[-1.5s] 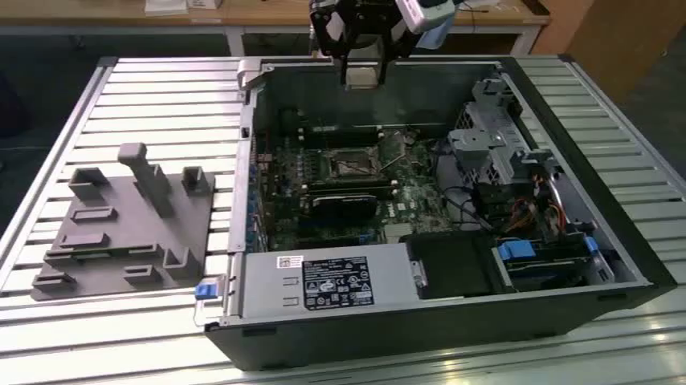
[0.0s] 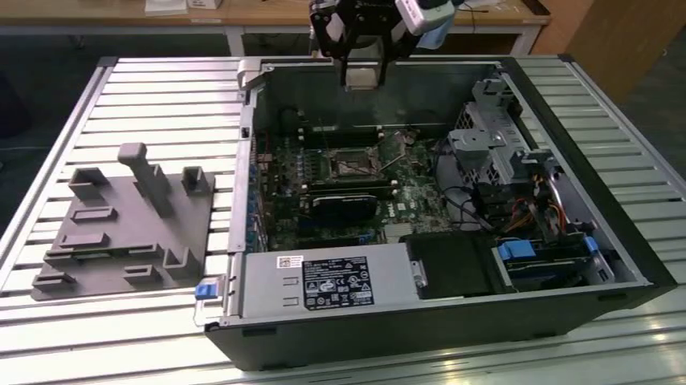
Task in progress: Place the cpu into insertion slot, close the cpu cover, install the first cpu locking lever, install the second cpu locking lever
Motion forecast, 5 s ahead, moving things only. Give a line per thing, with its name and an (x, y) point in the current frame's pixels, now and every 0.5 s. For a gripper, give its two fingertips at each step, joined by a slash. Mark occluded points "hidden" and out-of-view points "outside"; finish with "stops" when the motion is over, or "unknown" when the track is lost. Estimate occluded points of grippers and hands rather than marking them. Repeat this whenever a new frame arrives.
square silver CPU: (361, 77) (361, 82) (360, 88) (360, 93) (359, 98) (359, 103) (359, 107) (359, 111) (361, 115) (362, 119) (362, 123)
gripper: (377, 92)/(347, 92) (377, 97)/(347, 97) (376, 101)/(346, 102) (375, 106)/(346, 106) (374, 110)/(345, 110) (373, 114)/(345, 114) (372, 117)/(344, 117) (373, 120)/(345, 121) (375, 124)/(348, 124) (376, 128)/(349, 128) (375, 132)/(349, 132)

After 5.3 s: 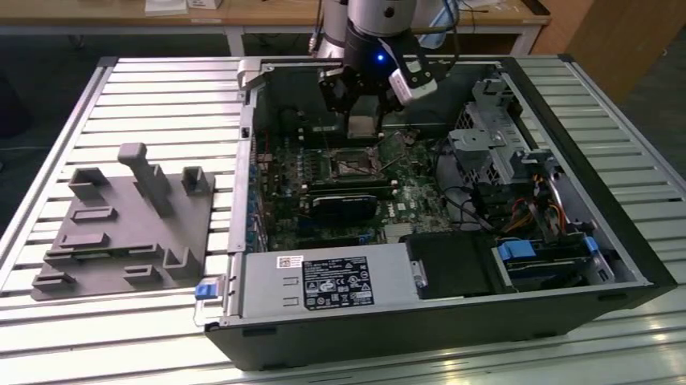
gripper: (375, 134)/(348, 134) (374, 137)/(348, 137) (374, 139)/(348, 139) (374, 141)/(348, 142) (374, 142)/(348, 142) (374, 143)/(348, 142) (375, 144)/(349, 142) (376, 146)/(350, 141) stops

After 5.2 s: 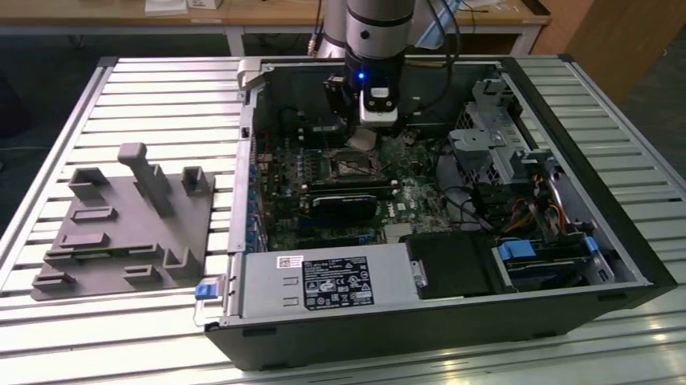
gripper: (377, 152)/(354, 142) (377, 154)/(355, 142) (377, 155)/(356, 143) (377, 157)/(357, 143) (376, 159)/(359, 143) (376, 160)/(360, 144) (376, 161)/(361, 144) (375, 163)/(363, 145) stops

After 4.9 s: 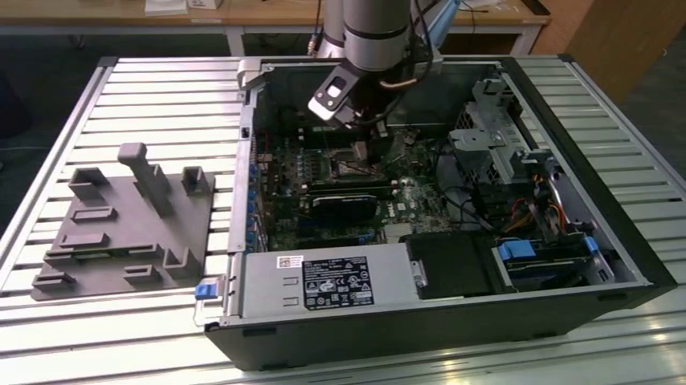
square silver CPU: (363, 150) (363, 150) (362, 151) (360, 153) (358, 154) (357, 155) (356, 156) stops
gripper: (373, 167)/(366, 148) (370, 168)/(364, 148) (367, 168)/(361, 149) (364, 169)/(359, 150) (363, 170)/(358, 151) (362, 171)/(357, 152) (360, 172)/(356, 153) stops

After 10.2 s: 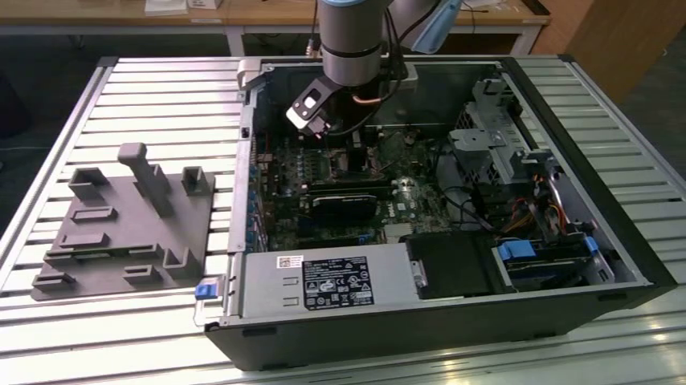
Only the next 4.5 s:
gripper: (356, 175)/(352, 153) (356, 175)/(352, 153) (355, 172)/(353, 157) (354, 168)/(353, 162) (354, 165)/(354, 165) (354, 165)/(354, 165) (354, 163)/(354, 163) (355, 159)/(355, 159) (355, 154)/(355, 154) (356, 150)/(356, 150)

